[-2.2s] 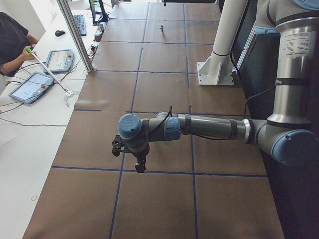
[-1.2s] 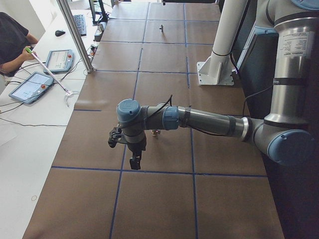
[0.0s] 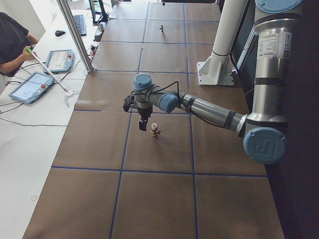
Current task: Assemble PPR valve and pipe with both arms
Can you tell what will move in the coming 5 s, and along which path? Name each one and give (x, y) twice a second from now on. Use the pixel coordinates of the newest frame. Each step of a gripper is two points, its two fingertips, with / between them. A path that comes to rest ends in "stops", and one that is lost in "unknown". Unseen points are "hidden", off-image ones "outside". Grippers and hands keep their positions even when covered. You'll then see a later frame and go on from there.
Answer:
white and brass PPR valve: (155, 130) (155, 130) (155, 130) (155, 130) (155, 129) (154, 128) (154, 127) (152, 101) (151, 71) (152, 67) (154, 66)
robot's left gripper: (144, 131)/(149, 119) (152, 128)/(156, 116) (154, 134)/(157, 122) (155, 135)/(159, 123) (155, 135)/(159, 125) (156, 134)/(158, 128) (154, 129)/(156, 124) (148, 101)/(150, 96) (152, 75)/(153, 71) (153, 68)/(154, 64) (155, 70)/(156, 66)

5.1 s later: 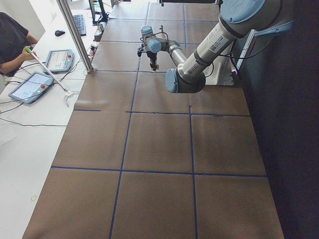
robot's left gripper: (155, 70)/(156, 66) (156, 71)/(157, 67) (157, 71)/(157, 67) (156, 72)/(157, 68) (156, 72)/(157, 65) (154, 69)/(156, 61) (153, 65)/(155, 56) stops
robot's right gripper: (162, 6)/(160, 3) (162, 6)/(160, 3) (163, 6)/(160, 4) (163, 6)/(160, 4) (163, 6)/(160, 4) (163, 6)/(160, 4) (163, 7)/(161, 5) (163, 15)/(162, 12) (162, 25)/(161, 21) (163, 29)/(162, 25) (163, 30)/(163, 28)

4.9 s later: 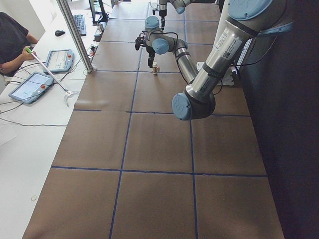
robot's left gripper: (151, 67)/(154, 57) (152, 68)/(154, 58) (153, 68)/(155, 58) (153, 76)/(155, 65) (152, 86)/(154, 76) stops
robot's right gripper: (163, 30)/(163, 28) (162, 30)/(162, 29) (159, 33)/(159, 32) (156, 43)/(157, 42) (156, 56)/(158, 54) (155, 62)/(156, 60) stops

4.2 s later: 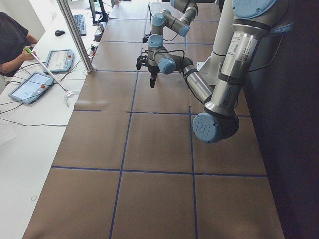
robot's left gripper: (152, 87)/(155, 77) (153, 87)/(155, 76) (153, 86)/(155, 76) (153, 86)/(155, 75) (153, 86)/(155, 75) (153, 85)/(156, 75) (153, 85)/(156, 75) (153, 85)/(156, 75) (153, 85)/(156, 75) (153, 89)/(156, 78) (148, 96)/(152, 85)
robot's right gripper: (155, 62)/(157, 60) (155, 62)/(157, 60) (155, 62)/(157, 60) (155, 62)/(157, 60) (155, 62)/(157, 60) (155, 62)/(157, 61) (155, 63)/(157, 61) (153, 63)/(158, 58) (156, 55)/(160, 50) (158, 34)/(162, 30) (155, 19)/(156, 14)

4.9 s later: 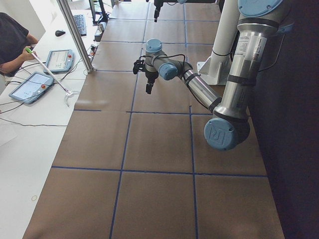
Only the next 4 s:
robot's left gripper: (149, 94)/(153, 83) (136, 113)/(144, 102) (122, 150)/(132, 136) (131, 160)/(137, 143) (138, 163)/(142, 144) (141, 165)/(145, 147) (145, 167)/(149, 149) (148, 169)/(151, 151) (149, 171)/(153, 152)
robot's right gripper: (155, 21)/(157, 16) (154, 8)/(154, 3) (155, 2)/outside (157, 2)/outside (157, 1)/outside (158, 2)/outside (158, 2)/outside (157, 2)/outside (155, 2)/outside

